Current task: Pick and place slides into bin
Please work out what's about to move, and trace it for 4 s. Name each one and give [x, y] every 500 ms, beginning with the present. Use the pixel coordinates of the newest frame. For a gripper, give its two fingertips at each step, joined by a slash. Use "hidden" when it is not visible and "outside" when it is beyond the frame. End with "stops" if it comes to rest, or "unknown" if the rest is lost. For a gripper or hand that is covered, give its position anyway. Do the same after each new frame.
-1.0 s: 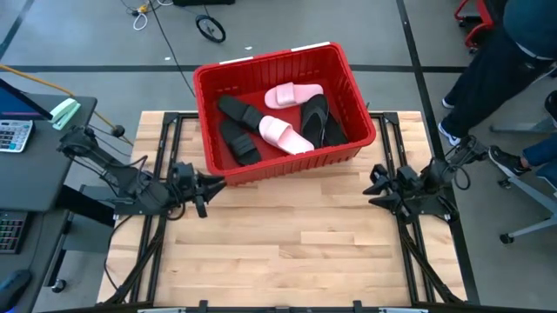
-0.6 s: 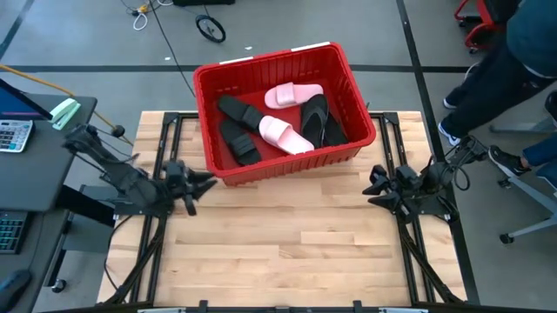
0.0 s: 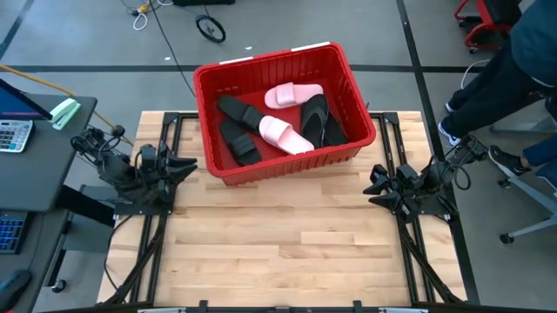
robot's left gripper: [197, 161]/[197, 166] [197, 161]/[198, 167] [197, 159]/[197, 166] [200, 151]/[201, 157] [205, 176]/[203, 184] [214, 172]/[213, 181] stops

